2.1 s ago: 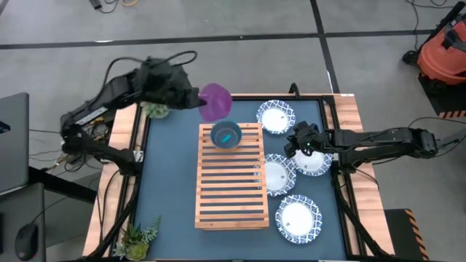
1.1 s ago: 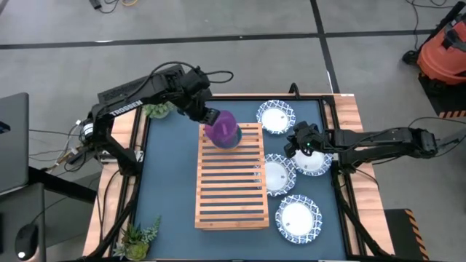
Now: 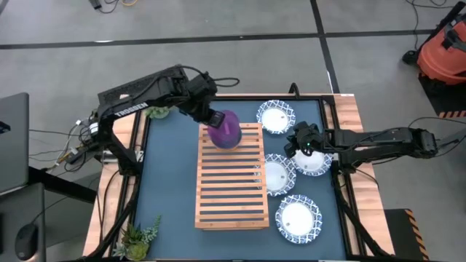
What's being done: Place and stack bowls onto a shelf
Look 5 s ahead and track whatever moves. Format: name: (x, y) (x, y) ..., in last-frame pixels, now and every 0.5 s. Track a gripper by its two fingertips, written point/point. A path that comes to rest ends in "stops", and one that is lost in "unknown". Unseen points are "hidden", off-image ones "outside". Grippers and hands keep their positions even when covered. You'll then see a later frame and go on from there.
purple bowl: (224, 127) (225, 131) (226, 134) stops
blue patterned paper bowl: (276, 117) (276, 117) (276, 117) (276, 117) (276, 117) (276, 117) (278, 104) (280, 90) (267, 76) (257, 75) (254, 76)
robot's left gripper: (215, 122)/(215, 122) (217, 127)/(217, 127) (215, 127)/(216, 128) (214, 129)/(218, 132) (216, 120)/(219, 124) (216, 116)/(219, 120) (215, 112)/(218, 116) (223, 97)/(227, 101) (229, 82)/(233, 82) (235, 79)/(239, 78) (235, 78)/(239, 78)
robot's right gripper: (287, 138)/(288, 137) (287, 138)/(288, 137) (287, 138)/(288, 137) (285, 135)/(287, 134) (281, 133)/(284, 128) (278, 137)/(281, 128) (278, 130)/(278, 129) (279, 108)/(279, 108) (269, 93)/(269, 92) (257, 100)/(257, 99) (260, 94)/(260, 94)

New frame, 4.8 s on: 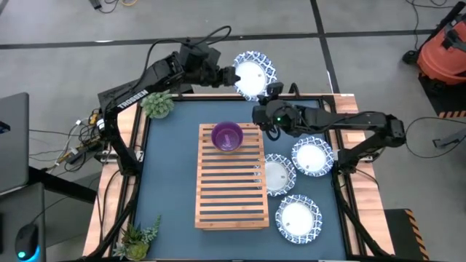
blue patterned paper bowl: (254, 76) (255, 75) (256, 73) (259, 72) (256, 75) (256, 74) (258, 66) (250, 75) (231, 127) (224, 169) (225, 187)
robot's left gripper: (235, 78)/(239, 78) (235, 79)/(239, 79) (234, 82)/(239, 82) (234, 76)/(238, 76) (235, 74)/(240, 74) (237, 75)/(239, 75) (238, 68)/(238, 68) (236, 70)/(236, 70) (209, 118)/(209, 118) (204, 155)/(204, 155) (205, 175)/(205, 175)
robot's right gripper: (258, 96)/(258, 96) (260, 94)/(260, 94) (261, 93)/(261, 93) (261, 93)/(261, 93) (257, 96)/(257, 95) (257, 96)/(257, 95) (256, 100)/(258, 95) (273, 107)/(280, 96) (299, 97)/(308, 88) (289, 102)/(296, 93) (288, 109)/(295, 100)

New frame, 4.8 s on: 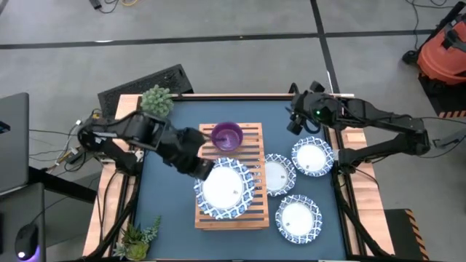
blue patterned paper bowl: (224, 188) (225, 185) (226, 181) (226, 178) (227, 181) (228, 184) stops
robot's left gripper: (206, 175)/(206, 175) (210, 179)/(210, 179) (216, 185)/(216, 185) (206, 173)/(206, 173) (209, 179)/(209, 179) (209, 179)/(209, 179) (207, 186)/(211, 186) (202, 185)/(210, 185) (199, 191)/(206, 192) stops
robot's right gripper: (285, 108)/(291, 98) (292, 115)/(299, 107) (290, 121)/(296, 112) (290, 123)/(296, 113) (290, 123)/(296, 113) (290, 123)/(296, 113) (289, 125)/(295, 116) (285, 136)/(290, 127) (282, 155)/(285, 147) (276, 160)/(277, 152) (281, 162)/(281, 157)

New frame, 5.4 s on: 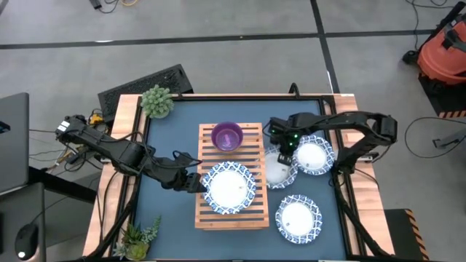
blue patterned paper bowl: (277, 167) (282, 156) (288, 141) (287, 110) (269, 94) (247, 94) (243, 97) (238, 101) (234, 104) (228, 106) (214, 118)
robot's left gripper: (199, 189)/(207, 191) (199, 189)/(207, 190) (202, 189)/(208, 187) (197, 144)/(199, 145) (198, 115)/(203, 125) (214, 114)/(222, 128) (214, 107)/(223, 119) (218, 107)/(225, 115) (218, 107)/(221, 110) (210, 101)/(211, 102) (209, 118)/(209, 118)
robot's right gripper: (283, 156)/(283, 155) (292, 149)/(292, 148) (300, 137)/(300, 137) (305, 109)/(305, 109) (290, 83)/(290, 83) (259, 92)/(260, 92) (257, 92)/(258, 92) (253, 95)/(254, 95) (252, 98)/(253, 96) (256, 107)/(260, 97) (281, 120)/(283, 110)

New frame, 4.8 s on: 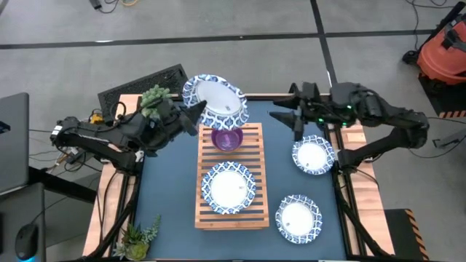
blue patterned paper bowl: (216, 103) (212, 141) (207, 158) (224, 183) (226, 177) (229, 180) (230, 180) (229, 180) (229, 183) stops
robot's left gripper: (206, 101)/(206, 101) (209, 150)/(209, 150) (193, 158)/(193, 158) (207, 182)/(207, 182) (210, 178)/(210, 178) (213, 178)/(213, 178) (214, 178)/(214, 178) (214, 176)/(218, 177) (210, 177)/(218, 181) (198, 181)/(206, 186) (188, 177)/(197, 182)
robot's right gripper: (270, 114)/(273, 104) (287, 121)/(290, 112) (283, 125)/(287, 116) (284, 125)/(288, 115) (284, 125)/(288, 116) (285, 126)/(289, 116) (285, 126)/(289, 116) (286, 126)/(290, 117) (286, 126)/(290, 117) (291, 129)/(297, 120) (301, 149)/(309, 143)

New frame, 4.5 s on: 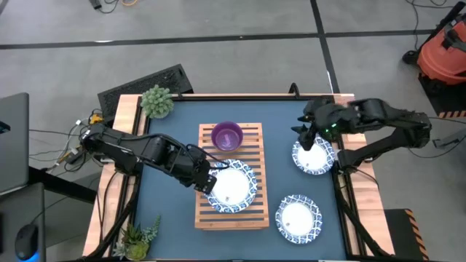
blue patterned paper bowl: (313, 155) (313, 155) (313, 155) (313, 155) (313, 154) (313, 153) (313, 152) (311, 152) (303, 132) (284, 120) (269, 130)
robot's left gripper: (198, 181)/(206, 186) (188, 177)/(197, 182) (189, 165)/(198, 170) (190, 164)/(198, 169) (190, 164)/(199, 169) (191, 164)/(199, 169) (191, 164)/(199, 169) (193, 163)/(201, 168) (196, 162)/(205, 167) (223, 161)/(230, 163) (231, 132)/(237, 131)
robot's right gripper: (291, 129)/(297, 120) (301, 149)/(309, 143) (300, 162)/(307, 155) (300, 165)/(306, 157) (300, 167)/(305, 159) (300, 169)/(304, 162) (302, 170)/(306, 161) (306, 165)/(306, 164) (301, 145)/(301, 145) (290, 142)/(290, 142) (279, 153)/(279, 152)

